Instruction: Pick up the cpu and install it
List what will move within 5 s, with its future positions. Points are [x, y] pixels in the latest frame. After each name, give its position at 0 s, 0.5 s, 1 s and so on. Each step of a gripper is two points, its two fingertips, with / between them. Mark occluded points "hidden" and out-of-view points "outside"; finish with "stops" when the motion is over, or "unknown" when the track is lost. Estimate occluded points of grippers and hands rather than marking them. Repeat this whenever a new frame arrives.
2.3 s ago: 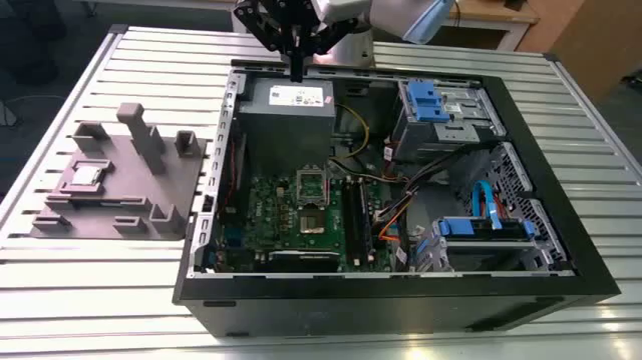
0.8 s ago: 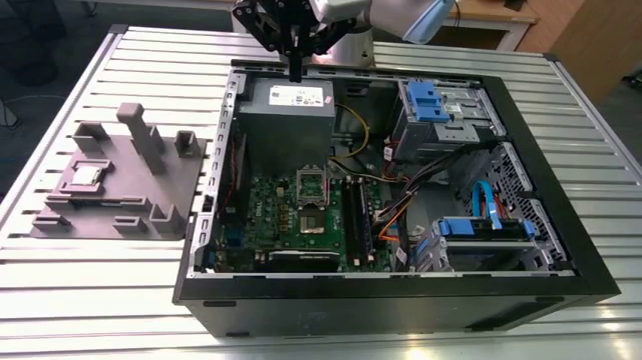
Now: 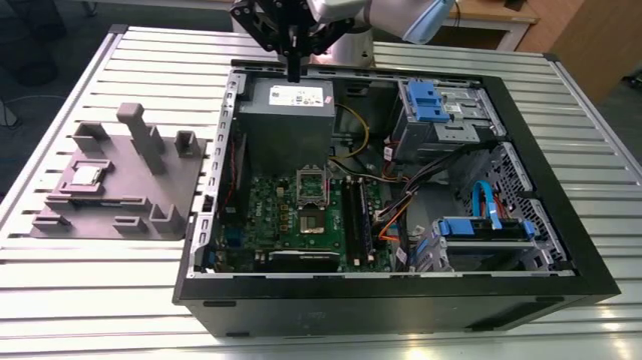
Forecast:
gripper: [297, 81]/[296, 81] [296, 81]/[295, 81] [294, 81]/[293, 81] [294, 81]/[293, 81] [290, 81]/[289, 81] [289, 81]/[288, 81] [287, 81]/[286, 81] [286, 81]/[284, 81] stops

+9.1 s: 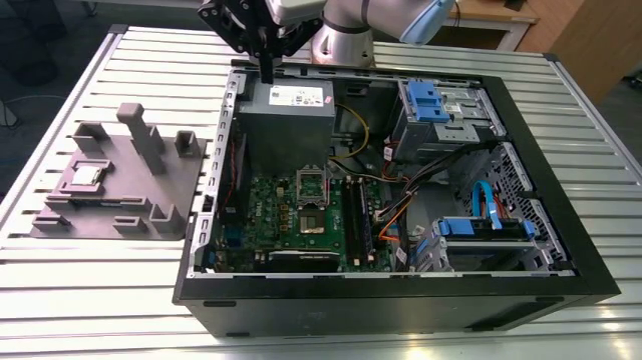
gripper: [271, 83]/[270, 83] [270, 83]/[269, 83] [269, 83]/[268, 83] [268, 84]/[267, 84] [267, 84]/[266, 84] [265, 84]/[264, 84] [263, 85]/[262, 85] stops

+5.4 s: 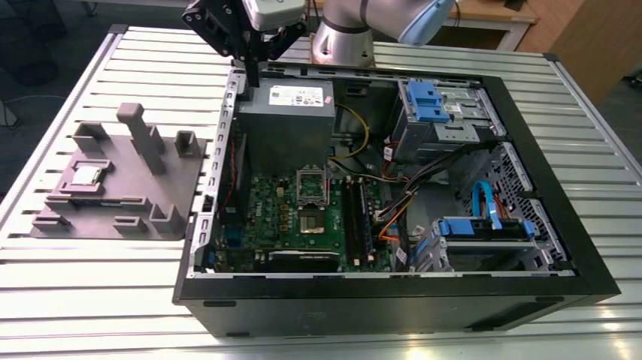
gripper: [258, 86]/[257, 86] [257, 87]/[256, 87] [255, 87]/[254, 87] [254, 87]/[253, 87] [253, 88]/[252, 88] [252, 88]/[250, 88] [250, 89]/[249, 89] [249, 89]/[248, 89] stops

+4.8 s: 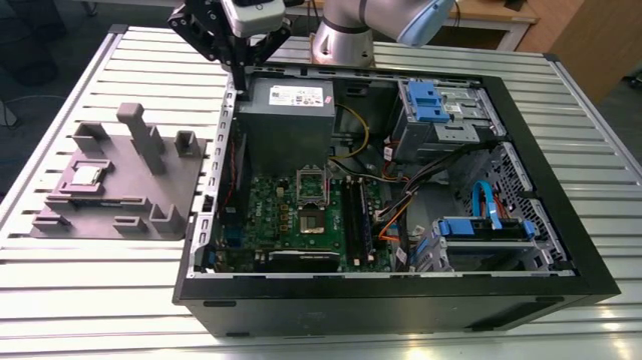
gripper: [246, 90]/[245, 90] [244, 90]/[243, 90] [243, 91]/[242, 91] [241, 91]/[240, 91] [239, 91]/[238, 91] [238, 91]/[236, 91] [236, 92]/[234, 92] [234, 92]/[233, 92] [232, 92]/[231, 92] stops

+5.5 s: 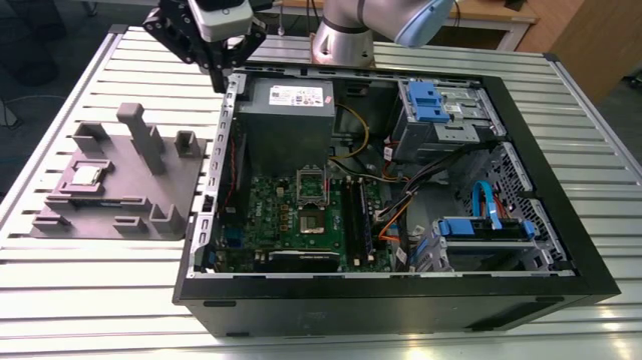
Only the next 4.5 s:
gripper: [226, 93]/[224, 93] [223, 93]/[222, 93] [221, 93]/[220, 93] [219, 94]/[218, 94] [217, 94]/[216, 94] [215, 94]/[214, 94] [213, 94]/[211, 94] [211, 95]/[209, 94] stops

